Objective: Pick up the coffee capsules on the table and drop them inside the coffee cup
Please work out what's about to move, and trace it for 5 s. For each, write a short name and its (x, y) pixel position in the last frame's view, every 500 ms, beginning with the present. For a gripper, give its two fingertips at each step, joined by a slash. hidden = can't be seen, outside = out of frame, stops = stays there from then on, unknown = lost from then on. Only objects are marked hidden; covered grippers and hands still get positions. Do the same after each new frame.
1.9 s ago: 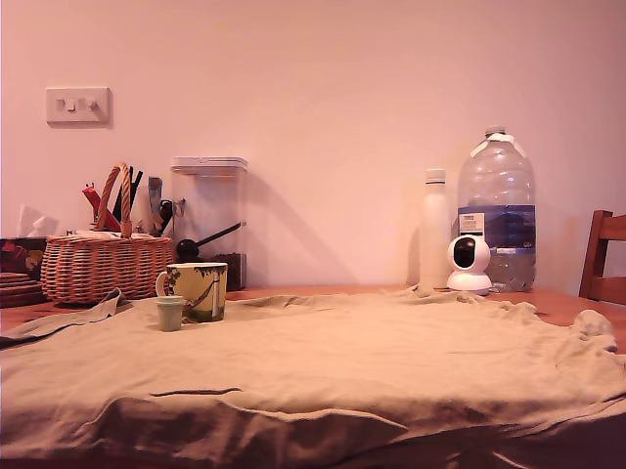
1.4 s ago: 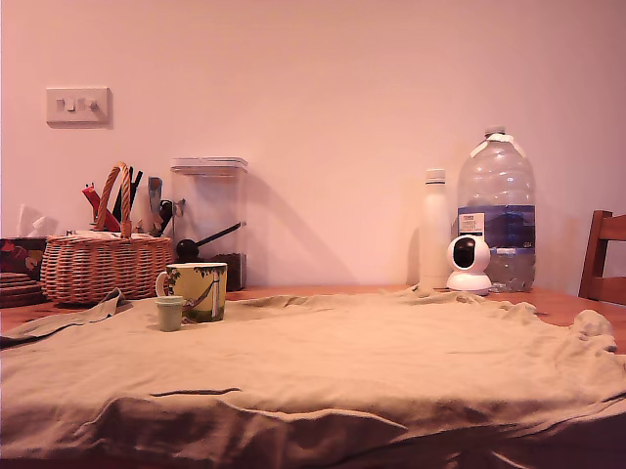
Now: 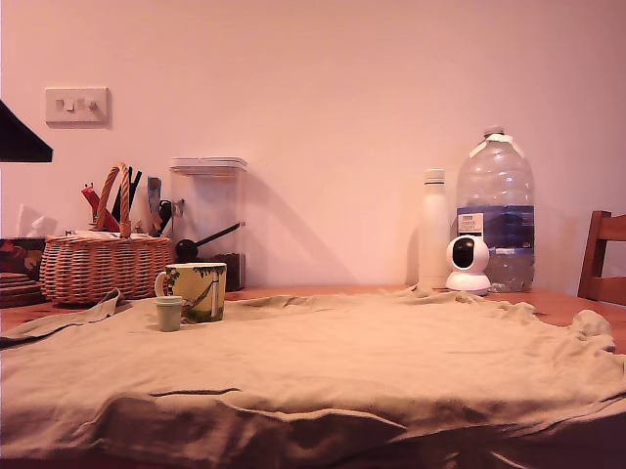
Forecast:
gripper: outside/(37, 149) (10, 184)/(65, 174) (38, 251)/(90, 244) (42, 284)/(93, 278) (61, 283)/(110, 278) (88, 282)/(133, 278) (119, 295)/(160, 292) (137, 305)/(175, 302) (145, 316)/(182, 314) (154, 317)/(173, 317) (176, 308)/(188, 307)

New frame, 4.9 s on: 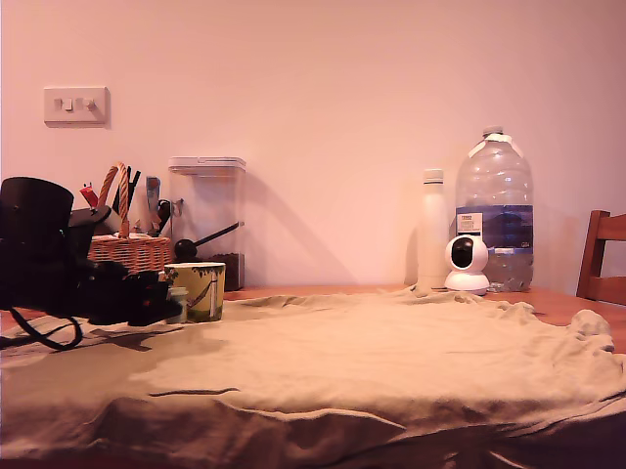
green coffee capsule: (175, 305) hidden (204, 222) (193, 232) (188, 243) (189, 241) (190, 243) hidden hidden hidden hidden
gripper: (167, 310)/(181, 310) (201, 299)/(210, 298) (202, 227)/(213, 226) (178, 241)/(192, 239) (180, 252)/(193, 250) (181, 241)/(196, 239) (179, 248)/(194, 246) (177, 248)/(195, 246) (174, 248)/(200, 245) (188, 218)/(189, 218) (182, 152)/(182, 152)

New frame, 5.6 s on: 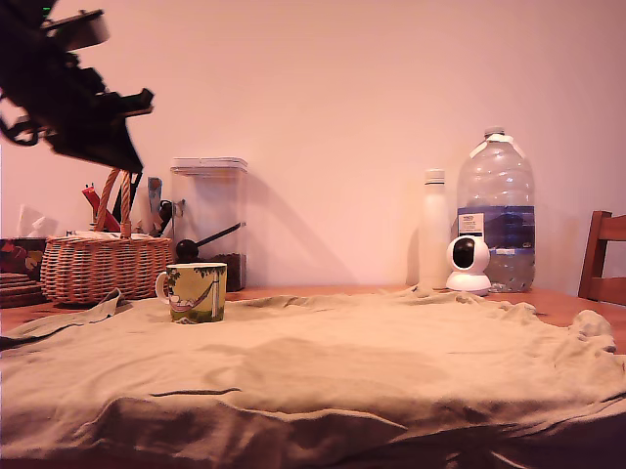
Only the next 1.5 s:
gripper: (135, 170)/(136, 170) (72, 176)/(72, 176) outside outside

